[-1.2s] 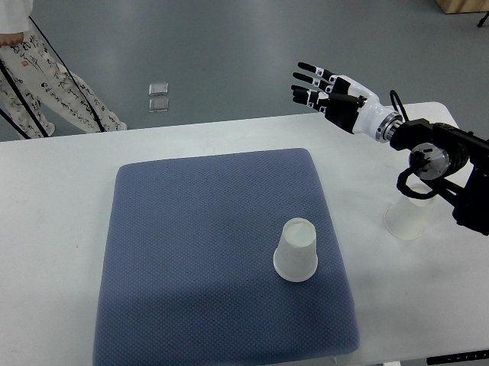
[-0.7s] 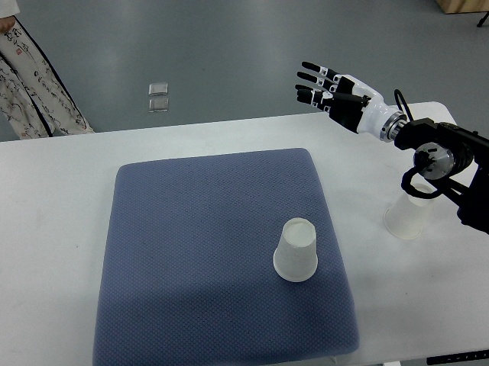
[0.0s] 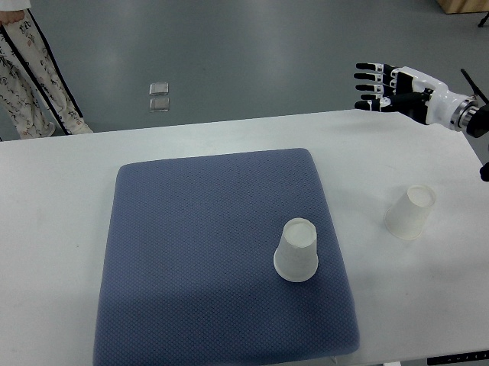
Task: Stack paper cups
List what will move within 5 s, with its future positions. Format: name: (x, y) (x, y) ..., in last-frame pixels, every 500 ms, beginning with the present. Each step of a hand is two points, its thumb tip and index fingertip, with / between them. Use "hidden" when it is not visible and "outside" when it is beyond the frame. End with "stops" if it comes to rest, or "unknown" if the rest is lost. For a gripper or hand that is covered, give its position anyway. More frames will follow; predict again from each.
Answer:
white paper cup: (409, 212) (409, 212) (409, 212) (408, 210) (408, 209) (386, 172) (336, 185) (317, 194) (300, 203) (302, 218) (299, 228)
black and white robot hand: (380, 109)/(355, 106) (422, 180)/(392, 134) (435, 216)/(405, 171) (425, 215)/(401, 182) (416, 214)/(397, 192) (394, 177)/(372, 155) (351, 190)/(318, 168) (335, 198)/(298, 179) (318, 207)/(279, 190) (319, 222)/(281, 208) (326, 228)/(268, 200)

